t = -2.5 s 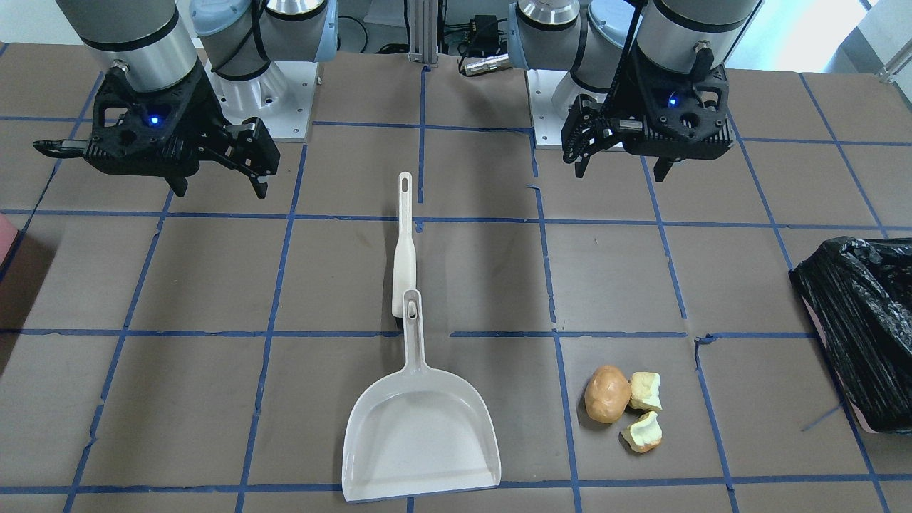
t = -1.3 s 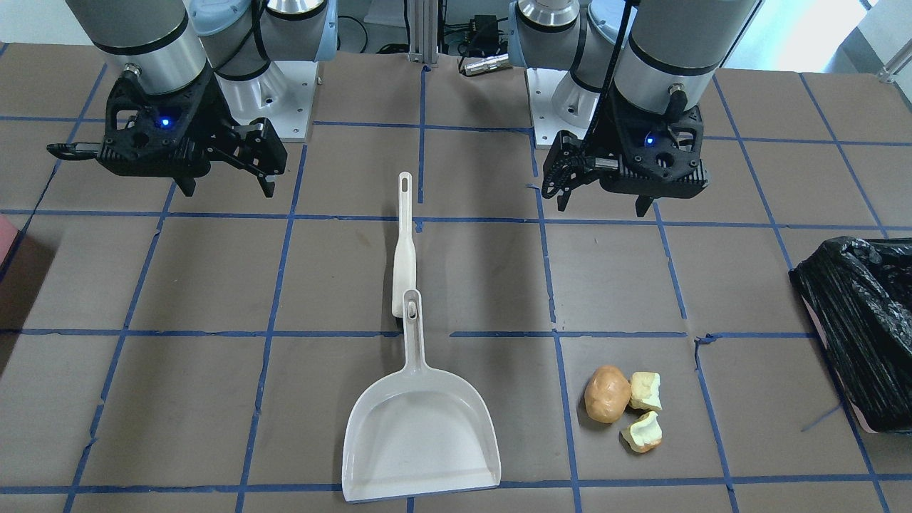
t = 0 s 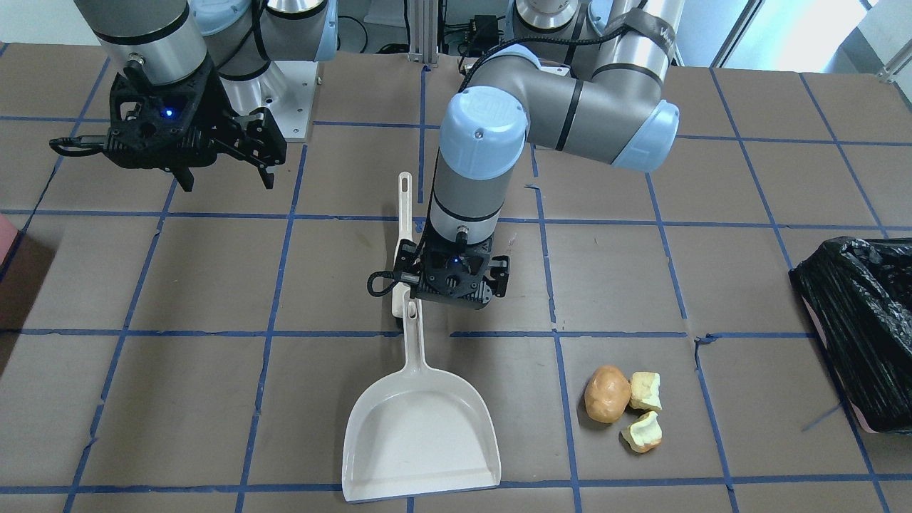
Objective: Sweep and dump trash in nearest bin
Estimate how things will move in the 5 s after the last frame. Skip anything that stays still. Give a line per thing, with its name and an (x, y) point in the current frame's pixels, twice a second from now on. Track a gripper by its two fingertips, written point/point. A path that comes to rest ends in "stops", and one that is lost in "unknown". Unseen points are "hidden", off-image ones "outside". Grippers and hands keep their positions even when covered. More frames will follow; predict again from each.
white dustpan: (420, 420) (420, 420) (420, 420) (420, 420) (419, 420) (405, 423) (433, 439) (482, 437) (551, 418) (622, 394) (680, 379)
robot's left gripper: (473, 303)/(414, 294) (459, 314)/(403, 308) (445, 319)/(391, 314) (437, 320)/(387, 315) (429, 322)/(392, 319) (419, 322)/(399, 320) (440, 332)/(419, 331) (511, 336)/(490, 333) (589, 317)/(568, 309) (679, 291)/(658, 280) (766, 282)/(746, 269)
robot's right gripper: (267, 184)/(192, 186) (266, 185)/(191, 186) (266, 185)/(191, 186) (265, 184)/(190, 185) (265, 185)/(190, 186) (265, 185)/(191, 186) (270, 185)/(197, 185) (280, 188)/(210, 186) (322, 195)/(257, 194) (382, 193)/(323, 195) (414, 202)/(362, 206)

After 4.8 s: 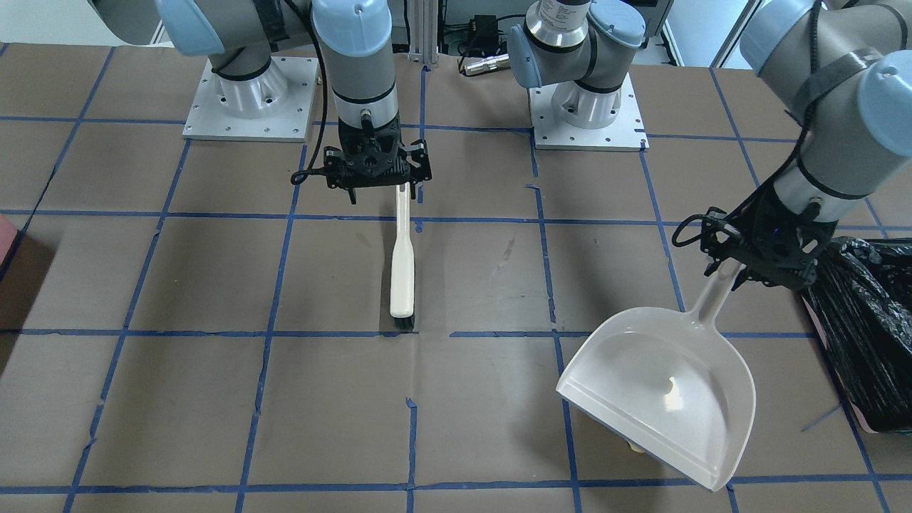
white dustpan: (664, 380) (703, 377) (742, 374) (757, 379) (757, 381) (752, 380) (748, 378) (740, 377) (730, 376) stops
white hand brush: (403, 252) (403, 252) (403, 252) (403, 252) (406, 255) (411, 260) (415, 264) (434, 275) (467, 292) (500, 298) (530, 304)
robot's left gripper: (735, 284)/(714, 272) (802, 288)/(783, 273) (836, 298)/(818, 283) (862, 324)/(844, 307) (858, 336)/(843, 318) (854, 342)/(840, 323) (849, 342)/(837, 324) (833, 346)/(822, 327) (827, 349)/(817, 331) stops
robot's right gripper: (410, 198)/(356, 202) (419, 205)/(370, 209) (425, 208)/(381, 214) (422, 210)/(384, 214) (410, 214)/(397, 215) (412, 218)/(398, 220) (421, 220)/(406, 221) (431, 224)/(416, 221) (486, 249)/(471, 243) (526, 248)/(512, 241) (551, 259)/(537, 253)

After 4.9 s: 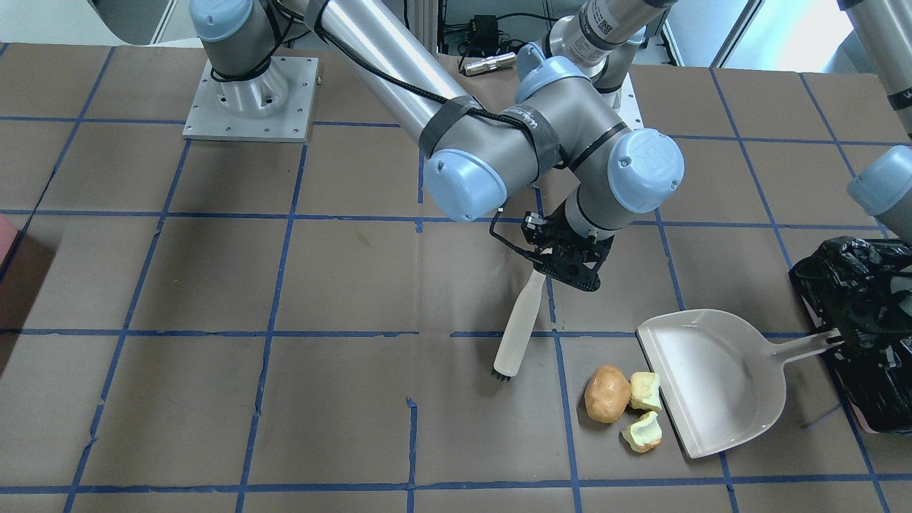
white hand brush: (529, 302) (542, 314) (556, 327) (580, 338) (617, 348) (653, 357) (677, 364) (669, 367) (630, 368) (591, 369) (534, 363)
brown potato: (607, 395) (607, 395) (607, 395) (622, 393) (654, 390) (686, 387) (707, 385) (706, 387) (700, 389) stops
pale yellow bread chunk: (646, 390) (646, 390) (646, 390) (654, 385) (674, 372) (693, 360) (704, 352) (699, 351) stops
pale yellow bread chunk: (643, 433) (643, 433) (643, 433) (658, 427) (690, 414) (723, 400) (743, 392) stops
robot's right gripper: (548, 256)/(534, 250) (564, 268)/(550, 263) (574, 280)/(560, 277) (589, 306)/(575, 303) (609, 315)/(594, 314) (627, 310)/(613, 315) (644, 315)/(632, 324) (637, 320)/(625, 329) (614, 317)/(601, 324) (575, 316)/(560, 322) (503, 298)/(487, 300)

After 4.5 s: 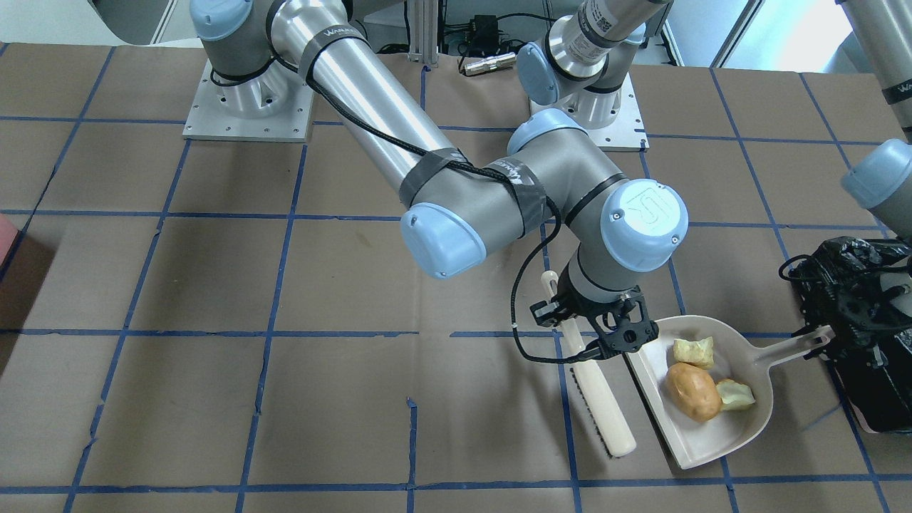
white dustpan: (711, 385) (712, 387) (772, 368) (841, 346) (892, 317) (911, 274) (911, 260) (911, 254) (911, 255) (911, 256) (911, 249)
white hand brush: (590, 369) (532, 363) (485, 320) (439, 272) (409, 240) (408, 241) (420, 250) (425, 253) (422, 249) (419, 245) (409, 243)
brown potato: (694, 392) (698, 392) (768, 376) (847, 358) (901, 346) hidden hidden hidden hidden (886, 313) (884, 313)
pale yellow bread chunk: (693, 352) (696, 351) (758, 336) (828, 319) (875, 308) hidden hidden hidden hidden (875, 304) (872, 293)
robot's left gripper: (806, 354)/(795, 336) (814, 346)/(801, 328) (845, 325)/(828, 308) (906, 292)/(885, 278) outside outside outside outside outside outside outside
robot's right gripper: (573, 316)/(558, 322) (501, 296)/(485, 299) (445, 227)/(429, 228) (418, 197)/(403, 197) (412, 195)/(397, 194) (413, 202)/(399, 203) (422, 211)/(408, 212) (428, 216)/(414, 217) (422, 205)/(408, 205) (423, 204)/(408, 203) (434, 204)/(398, 203)

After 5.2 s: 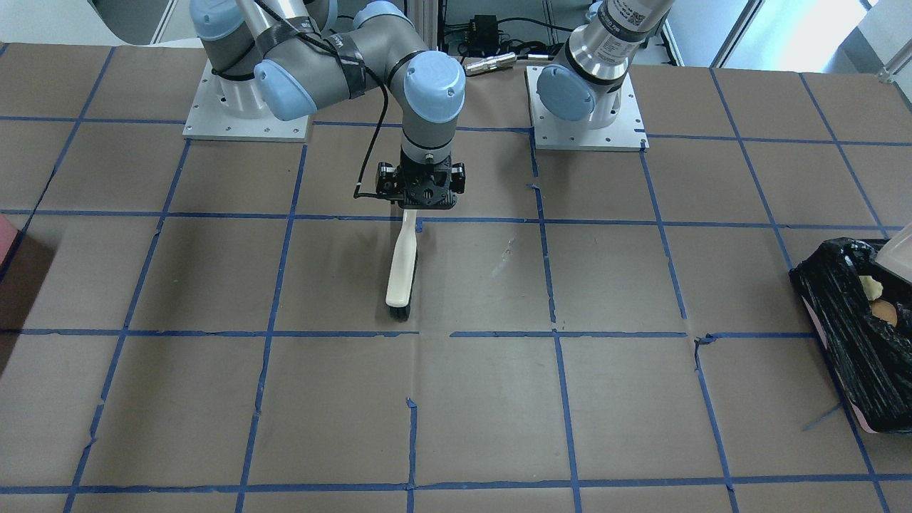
white dustpan: (911, 245) (911, 255) (911, 265) (873, 292) (789, 339) (704, 386) (618, 421) (528, 437) (445, 450) (419, 451) (397, 449)
robot's left gripper: outside outside outside outside outside/(904, 258) (781, 316)/(758, 302) (664, 329)/(643, 317) (568, 335)/(547, 326) (494, 351)/(473, 343) (455, 351)/(435, 345) (433, 352)/(413, 348)
robot's right gripper: (439, 202)/(393, 201) (437, 207)/(389, 207) (408, 205)/(350, 207) (335, 204)/(266, 210) (278, 203)/(204, 210) (264, 203)/(190, 209) (247, 200)/(171, 208) stops

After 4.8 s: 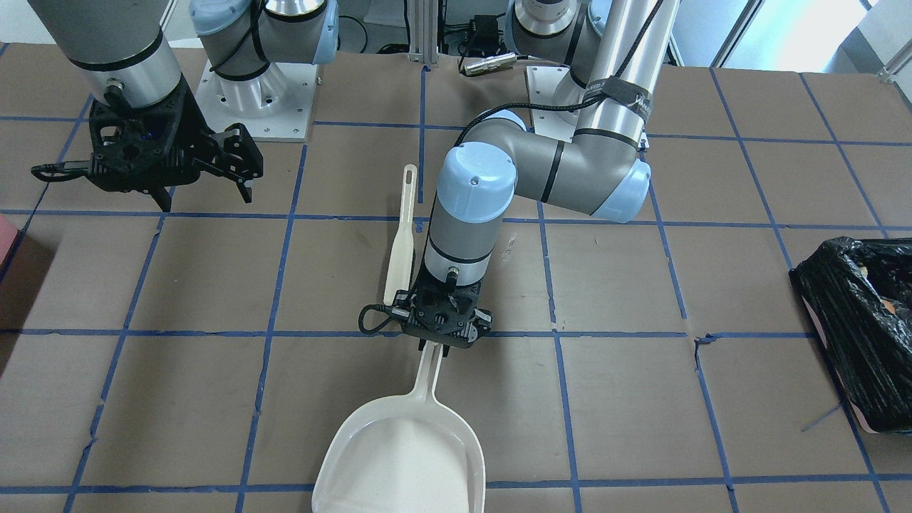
white dustpan: (403, 452) (388, 445) (380, 434) (382, 427) stops
robot's left gripper: (442, 351)/(421, 346) (422, 349)/(402, 345) (411, 337)/(391, 333) (414, 329)/(394, 326) (422, 331)/(394, 327) (497, 343)/(439, 334) (578, 299)/(516, 293) (616, 216)/(549, 210) (660, 172)/(588, 166) (668, 176)/(595, 172) (669, 181)/(596, 177)

